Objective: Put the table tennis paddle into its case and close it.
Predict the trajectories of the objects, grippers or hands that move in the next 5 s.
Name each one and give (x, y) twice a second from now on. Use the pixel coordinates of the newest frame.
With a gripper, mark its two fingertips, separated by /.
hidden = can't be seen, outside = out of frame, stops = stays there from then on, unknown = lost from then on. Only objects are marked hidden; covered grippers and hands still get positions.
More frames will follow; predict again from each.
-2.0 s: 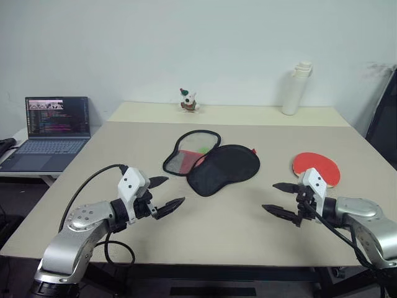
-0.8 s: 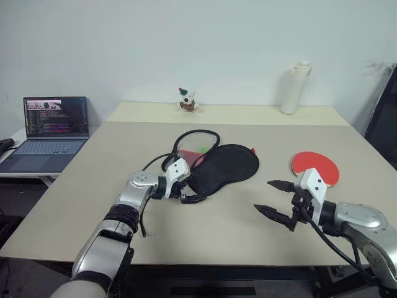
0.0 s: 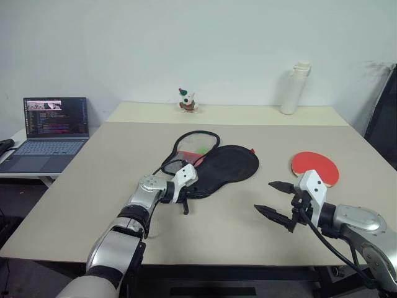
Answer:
red and black paddle case: (210, 164) (223, 172) (228, 172) (230, 172) (227, 173) (223, 173) (227, 175) (237, 178) stops
left gripper: (211, 195)/(208, 191) (235, 202)/(233, 198) (232, 199)/(227, 191) (210, 196)/(201, 181) (200, 192)/(191, 176) (193, 190)/(185, 173) (196, 194)/(188, 176) (201, 199)/(192, 180) (202, 198)/(195, 180) (204, 198)/(198, 179) (205, 198)/(199, 179)
right gripper: (254, 206)/(268, 183) (260, 207)/(275, 185) (259, 202)/(274, 186) (254, 194)/(271, 185) (243, 194)/(257, 185) (236, 196)/(246, 186) (250, 197)/(254, 189) (270, 191)/(273, 188) (282, 187)/(289, 176) (296, 180)/(306, 163) (303, 178)/(311, 160)

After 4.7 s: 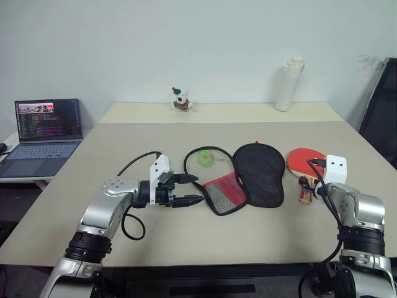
red and black paddle case: (237, 178) (237, 178) (237, 178) (236, 178) (234, 177) (233, 177) (232, 177) (234, 177) (240, 175) (255, 169) (262, 170)
red table tennis paddle: (309, 171) (312, 168) (316, 166) (295, 160) (264, 160) (258, 164) (255, 166) (257, 167) (261, 167) stops
left gripper: (205, 198)/(199, 179) (205, 199)/(199, 179) (205, 199)/(199, 180) (204, 200)/(198, 181) (204, 201)/(198, 182) (204, 202)/(197, 183) (194, 198)/(189, 184) (183, 186)/(180, 181) (202, 175)/(200, 173) (244, 157)/(241, 155) (250, 153)/(248, 150)
right gripper: (300, 178)/(310, 161) (305, 178)/(312, 160) (310, 178)/(315, 159) (292, 174)/(299, 155) (261, 175)/(271, 155) (255, 175)/(263, 158) (250, 175)/(263, 162) (248, 177)/(269, 167) (253, 180)/(273, 171) (277, 183)/(298, 175) (284, 177)/(305, 172)

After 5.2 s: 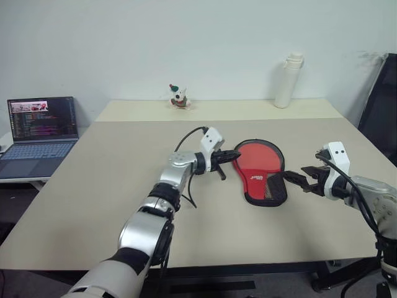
red and black paddle case: (261, 171) (260, 171) (255, 171) (250, 174) (242, 188) (235, 202) (230, 210) stops
red table tennis paddle: (259, 166) (258, 166) (254, 166) (248, 169) (241, 182) (233, 195) (228, 202) stops
green plush zipper charm: hidden (206, 156) (203, 158) (200, 159) (200, 164) (199, 169) stops
left gripper: (241, 155)/(239, 152) (215, 166)/(213, 164) (206, 170)/(204, 168) (198, 181)/(196, 179) (195, 191)/(193, 189) (193, 201)/(191, 199) (190, 204)/(187, 201) (188, 189)/(178, 180) (187, 179)/(172, 167) (188, 173)/(173, 161) (197, 170)/(181, 161)
right gripper: (280, 173)/(301, 168) (273, 176)/(291, 173) (263, 179)/(278, 176) (257, 183)/(263, 180) (249, 198)/(256, 195) (242, 213)/(248, 209) (235, 217)/(242, 213) (227, 197)/(240, 190) (217, 187)/(234, 176) (213, 195)/(229, 182) (210, 198)/(227, 185)

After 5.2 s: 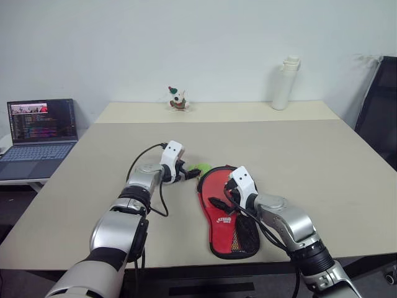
green plush zipper charm: (199, 171) (201, 170) (203, 166) (212, 153) (231, 153) hidden hidden (257, 168) stops
left gripper: (202, 171)/(185, 162) (205, 174)/(195, 167) (205, 170)/(202, 167) (213, 154)/(210, 152) (240, 157)/(238, 154) (258, 167)/(257, 163) (258, 166)/(253, 162) (252, 163)/(238, 156) (241, 187)/(232, 168) (234, 205)/(226, 185) (235, 207)/(227, 187)
right gripper: (208, 199)/(225, 185) (206, 198)/(223, 185) (208, 195)/(222, 184) (211, 199)/(226, 188) (213, 210)/(228, 201) (214, 214)/(228, 206) (216, 216)/(232, 206) (220, 217)/(237, 204) (236, 194)/(252, 181) (249, 164)/(265, 151) (250, 168)/(258, 157)

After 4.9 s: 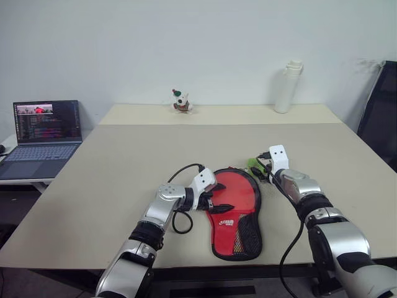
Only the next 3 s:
red and black paddle case: (233, 213) (234, 214) (238, 214) (242, 215) stops
red table tennis paddle: (231, 205) (233, 206) (237, 206) (240, 207) stops
green plush zipper charm: (257, 166) (254, 166) (269, 192) (284, 217) (290, 244) (279, 265) (269, 286)
left gripper: (234, 207)/(226, 187) (237, 207)/(228, 188) (241, 208)/(232, 188) (244, 209)/(236, 189) (247, 210)/(239, 190) stops
right gripper: (251, 168)/(259, 156) (250, 170)/(253, 160) (265, 195)/(271, 188) (280, 221)/(288, 216) (286, 245)/(295, 240) (279, 247)/(286, 237) (273, 249)/(278, 233)

